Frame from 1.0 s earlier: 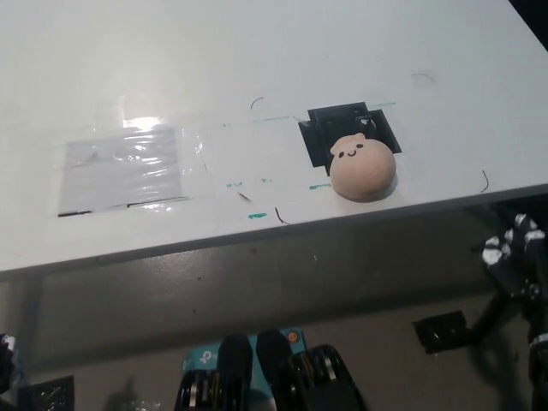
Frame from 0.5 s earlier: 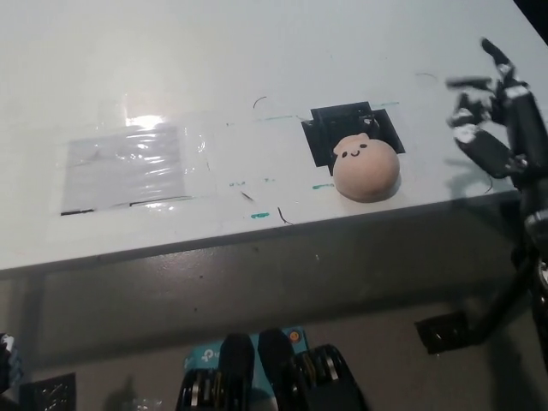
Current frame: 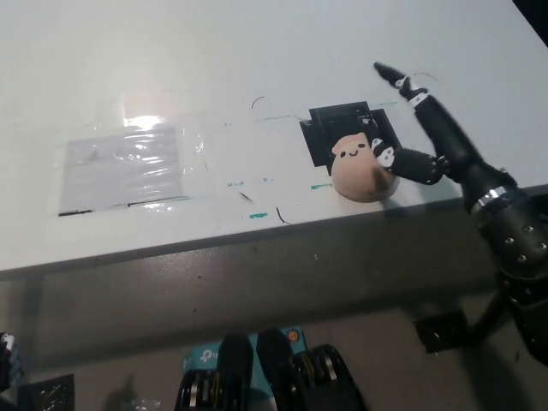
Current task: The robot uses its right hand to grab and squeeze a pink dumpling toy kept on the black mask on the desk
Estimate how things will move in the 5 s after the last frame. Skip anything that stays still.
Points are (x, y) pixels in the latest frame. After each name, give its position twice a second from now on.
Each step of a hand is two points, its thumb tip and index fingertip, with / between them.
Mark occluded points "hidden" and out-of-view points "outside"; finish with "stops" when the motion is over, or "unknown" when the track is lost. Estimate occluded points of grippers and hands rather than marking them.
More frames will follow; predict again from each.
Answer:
pink dumpling toy: (364, 169) (362, 168) (354, 168) (344, 178) (345, 182) (363, 154) (370, 91) (367, 102) (364, 127) stops
right robot hand: (375, 141)/(375, 64) (340, 154)/(353, 102) (326, 157)/(349, 117) (318, 165)/(339, 142) (321, 160)/(335, 146) (340, 132)/(354, 114) (351, 60)/(357, 58) (347, 74)/(353, 65) (339, 126)/(347, 76) (329, 152)/(345, 78) (370, 134)/(375, 77)
left robot hand: (6, 339)/(20, 371) (7, 334)/(21, 365) (8, 325)/(23, 357) (9, 319)/(22, 352) (11, 315)/(23, 348) (11, 316)/(24, 350) (10, 314)/(23, 348) stops

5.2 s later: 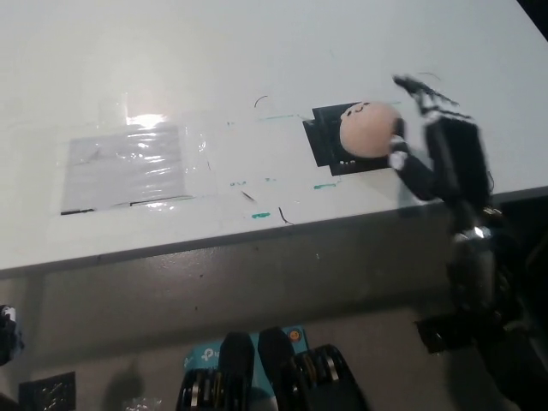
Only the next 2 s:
right robot hand: (400, 120)/(395, 78) (499, 247)/(503, 223) (510, 249)/(497, 235) (505, 251)/(490, 239) (503, 250)/(488, 238)

